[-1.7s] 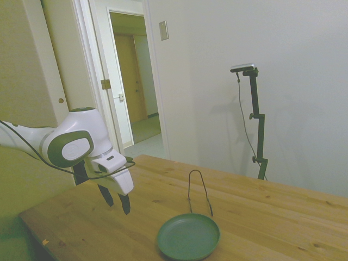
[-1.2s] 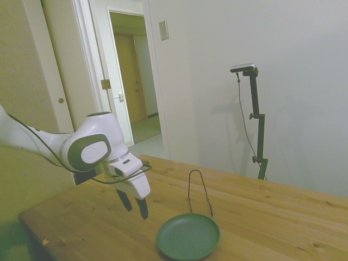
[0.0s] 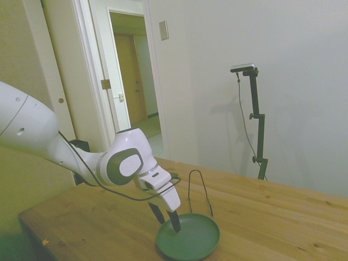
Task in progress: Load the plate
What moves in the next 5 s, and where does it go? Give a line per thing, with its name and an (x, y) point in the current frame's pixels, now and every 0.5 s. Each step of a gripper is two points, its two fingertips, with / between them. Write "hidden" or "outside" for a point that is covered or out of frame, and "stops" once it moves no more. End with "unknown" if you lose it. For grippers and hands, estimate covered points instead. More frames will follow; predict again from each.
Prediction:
green plate: (188, 237) (188, 237) (189, 237) (188, 238) (186, 235) (183, 220) (179, 202) (178, 192) (188, 179) (191, 177) (194, 176)
gripper: (177, 228)/(164, 220) (177, 231)/(165, 222) (175, 229)/(168, 225) (172, 224)/(171, 224) (171, 216)/(171, 216) (169, 197)/(169, 197) (166, 178)/(166, 178) (167, 167)/(167, 167) (173, 158)/(173, 158) (175, 155)/(175, 155) (179, 155)/(179, 155)

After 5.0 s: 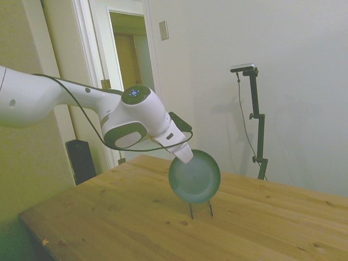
green plate: (194, 176) (196, 177) (198, 178) (200, 178) (201, 180) (203, 178) (203, 173) (205, 176) (204, 179) (200, 177) (200, 179)
gripper: (179, 155)/(179, 155) (180, 153)/(180, 153) (180, 154)/(180, 154) (185, 157)/(185, 157) (189, 159)/(189, 159) (191, 154)/(191, 154) (190, 150)/(190, 150) (190, 155)/(190, 155) (188, 158)/(188, 158) stops

